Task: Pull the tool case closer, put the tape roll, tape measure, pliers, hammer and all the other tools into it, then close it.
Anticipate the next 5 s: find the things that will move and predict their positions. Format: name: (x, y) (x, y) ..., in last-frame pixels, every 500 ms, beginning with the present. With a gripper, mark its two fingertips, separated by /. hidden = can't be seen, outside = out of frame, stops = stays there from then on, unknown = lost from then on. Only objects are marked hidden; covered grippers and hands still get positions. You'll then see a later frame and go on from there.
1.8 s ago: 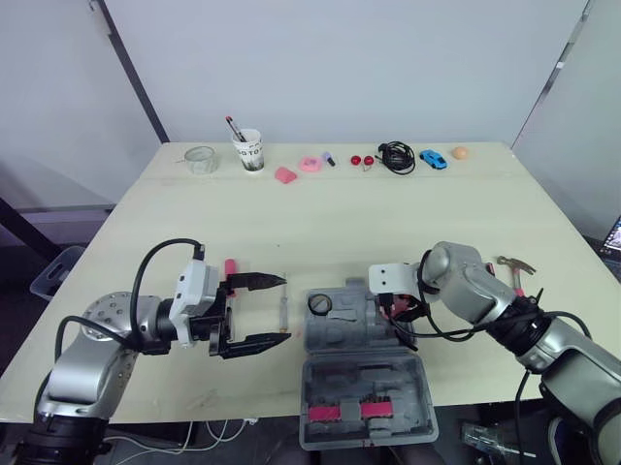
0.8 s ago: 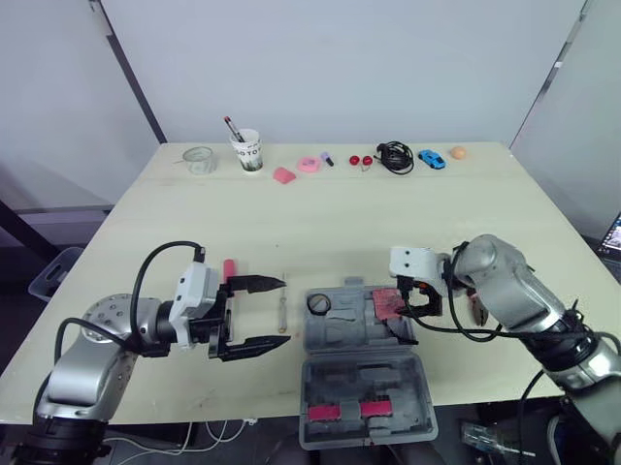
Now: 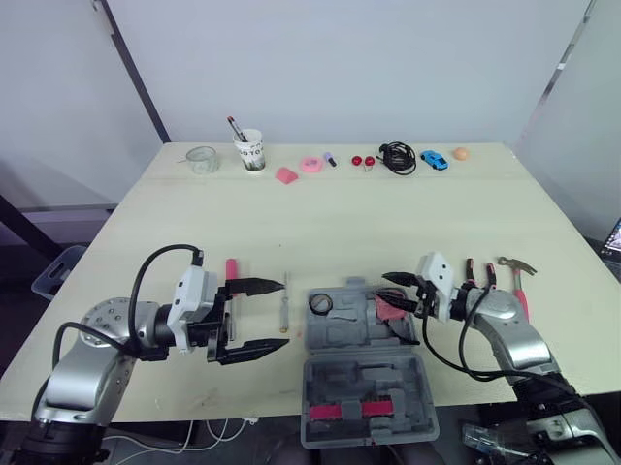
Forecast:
pink and black pliers: (480, 293) (478, 294) (479, 294) (480, 293) (477, 293) (477, 293) (477, 293) (477, 293) (476, 291) (474, 289) (449, 294)
left gripper: (285, 286)/(290, 340) (285, 284)/(290, 338) (269, 281)/(283, 324) (234, 286)/(262, 313) (182, 330)/(219, 346) (169, 340)/(208, 355) (209, 315)/(239, 340) (275, 291)/(289, 337) (310, 279)/(316, 334) (325, 274)/(327, 331) (322, 274)/(321, 331)
right gripper: (381, 275)/(375, 294) (383, 289)/(377, 305) (413, 287)/(402, 299) (472, 290)/(450, 299) (552, 344)/(513, 355) (567, 352)/(526, 362) (541, 327)/(503, 337) (510, 308)/(474, 312) (493, 301)/(465, 303) (485, 301)/(471, 303) (462, 303)/(455, 309)

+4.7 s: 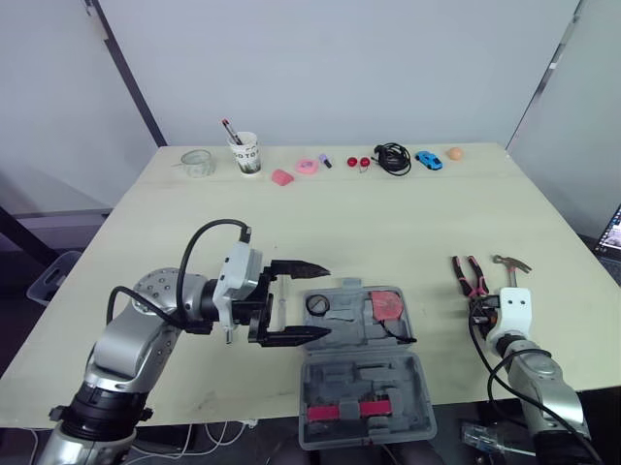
pink and black pliers: (473, 289) (433, 297) (393, 306) (360, 317) (356, 331) (351, 331) (346, 332) (346, 333) stops
left gripper: (331, 272)/(332, 330) (315, 275)/(314, 331) (300, 277)/(297, 332) (283, 281)/(278, 334) (267, 291)/(262, 343) (263, 293)/(259, 344) (262, 294)/(258, 346) (262, 294)/(258, 346) stops
right gripper: (481, 301)/(474, 303) (449, 305)/(442, 313) (416, 308)/(411, 323) (387, 314)/(384, 332) (375, 324)/(373, 336) (368, 323)/(367, 335) (364, 324)/(363, 338) (365, 322)/(366, 341) (353, 327)/(354, 334) (350, 331)/(350, 335) (348, 333)/(348, 337)

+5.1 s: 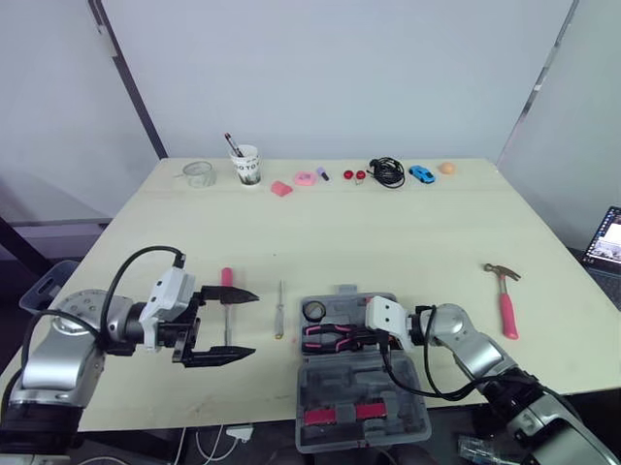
left gripper: (260, 298)/(256, 350) (255, 297)/(252, 349) (257, 301)/(259, 351) (251, 282)/(268, 321) (219, 305)/(243, 337) (187, 328)/(218, 354) (183, 336)/(214, 362) (248, 335)/(262, 368) (278, 359)/(280, 369) (290, 364)/(290, 368) (300, 362)/(300, 366)
right gripper: (347, 333)/(347, 337) (347, 336)/(347, 340) (351, 334)/(351, 338) (378, 291)/(378, 294) (450, 317)/(436, 324) (522, 344)/(493, 353) (541, 343)/(507, 359) (458, 326)/(446, 341) (421, 343)/(420, 349) (413, 349)/(413, 352) (409, 350)/(409, 353)

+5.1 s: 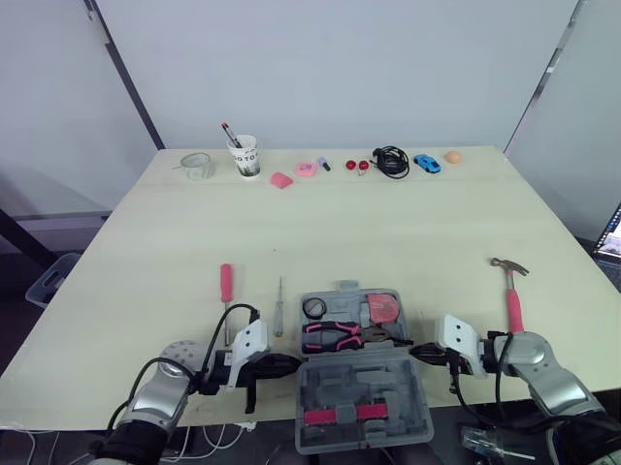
pink tape measure: (383, 308) (386, 308) (390, 307) (389, 298) (388, 290) (386, 284) (386, 282) (387, 280) stops
pink and black pliers: (345, 337) (348, 335) (352, 331) (352, 321) (352, 312) (350, 307) (351, 304) (351, 301) stops
grey tool case: (361, 371) (363, 368) (364, 363) (363, 351) (362, 341) (361, 334) (362, 331) (360, 328) stops
black tape roll: (314, 309) (317, 307) (322, 303) (323, 294) (323, 286) (322, 281) (323, 278) stops
left gripper: (302, 361)/(302, 365) (310, 357)/(310, 360) (313, 351)/(312, 354) (315, 339)/(314, 342) (315, 329)/(314, 332) (315, 323)/(314, 326) (315, 320)/(314, 323) (315, 317)/(314, 319) stops
right gripper: (408, 350)/(408, 353) (406, 351)/(406, 354) (408, 350)/(408, 353) (406, 338)/(406, 341) (405, 328)/(405, 331) (403, 321)/(403, 324) (402, 319)/(402, 321) (402, 317)/(402, 320) (401, 315)/(401, 318) stops

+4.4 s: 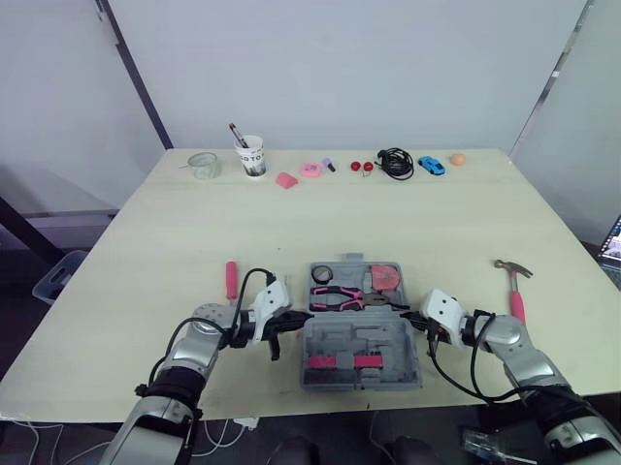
left gripper: (314, 314)/(313, 317) (313, 314)/(313, 317) (313, 315)/(312, 318) (306, 313)/(306, 316) (275, 308)/(275, 311) (239, 317)/(251, 324) (204, 330)/(230, 342) (182, 334)/(220, 349) (214, 307)/(254, 314) (237, 296)/(278, 297) (264, 301)/(300, 301)
right gripper: (400, 314)/(400, 317) (399, 313)/(399, 316) (398, 312)/(398, 315) (411, 306)/(411, 309) (449, 300)/(449, 303) (493, 311)/(481, 317) (537, 326)/(510, 335) (558, 330)/(521, 344) (490, 294)/(468, 326) (448, 290)/(436, 334) (433, 290)/(424, 337)

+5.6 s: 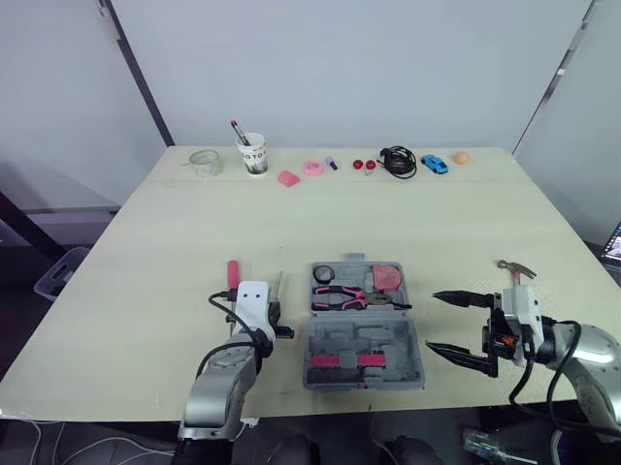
clear tester screwdriver: (275, 302) (269, 302) (283, 299) (317, 299) (351, 317) (358, 324) stops
left gripper: (273, 302)/(278, 303) (267, 304)/(272, 305) (277, 302)/(282, 306) (305, 299)/(308, 308) (338, 313)/(341, 324) (342, 318)/(346, 328) (344, 314)/(346, 324) (347, 315)/(348, 325) (350, 313)/(351, 327) (352, 310)/(352, 330) (353, 309)/(352, 333)
right gripper: (433, 294)/(425, 343) (427, 295)/(421, 344) (425, 291)/(420, 342) (426, 285)/(420, 334) (431, 277)/(422, 323) (429, 274)/(418, 320) (428, 275)/(416, 321) (425, 277)/(413, 323) stops

